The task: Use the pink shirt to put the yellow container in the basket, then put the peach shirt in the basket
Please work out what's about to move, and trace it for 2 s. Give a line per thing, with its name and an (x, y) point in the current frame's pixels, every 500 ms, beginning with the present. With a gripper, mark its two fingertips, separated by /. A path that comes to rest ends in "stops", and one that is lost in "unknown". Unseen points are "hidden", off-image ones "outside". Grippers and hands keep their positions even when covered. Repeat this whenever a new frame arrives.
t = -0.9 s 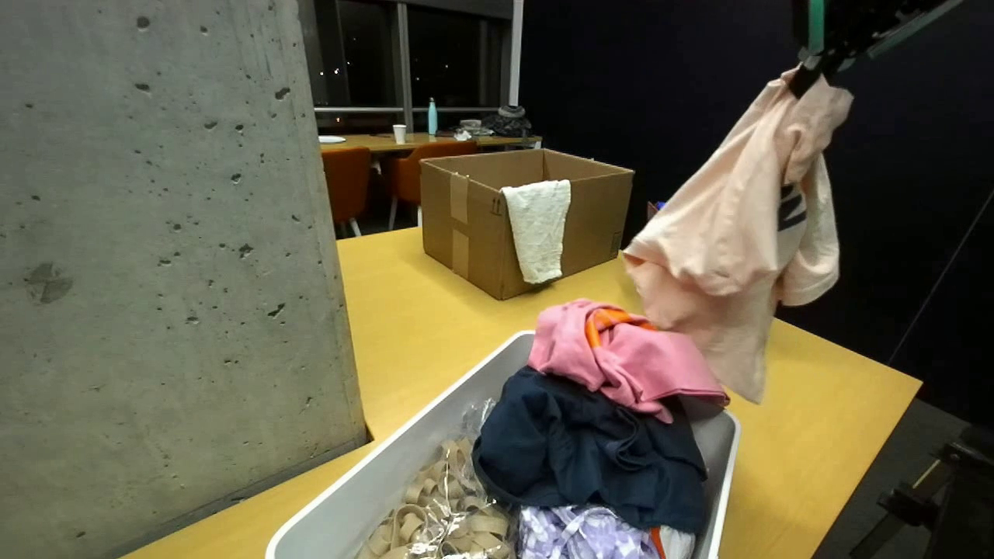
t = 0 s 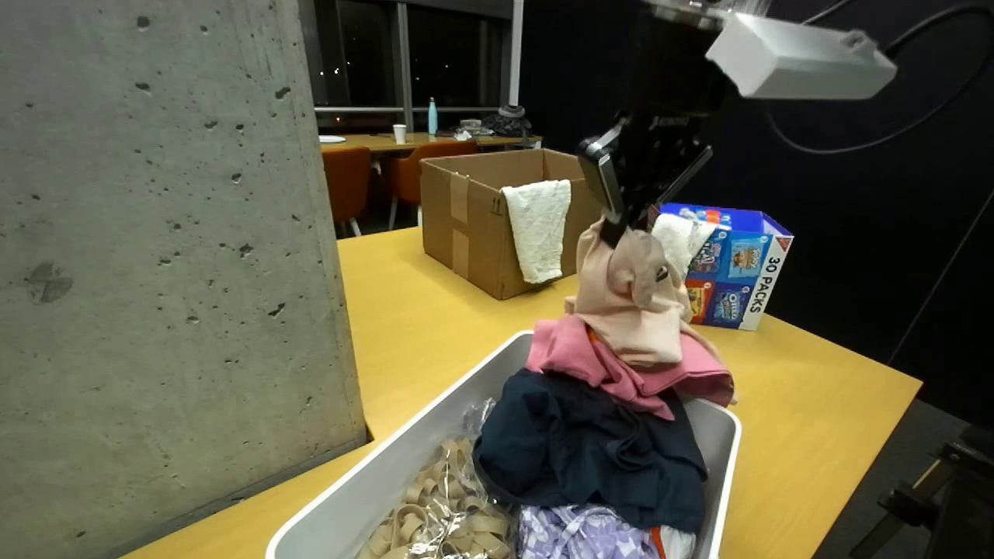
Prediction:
peach shirt: (631, 295) (631, 323) (634, 339) stops
gripper: (616, 237)/(610, 238) (606, 342)/(600, 344) (618, 369)/(614, 371) (619, 377)/(601, 386) (679, 341)/(620, 361)

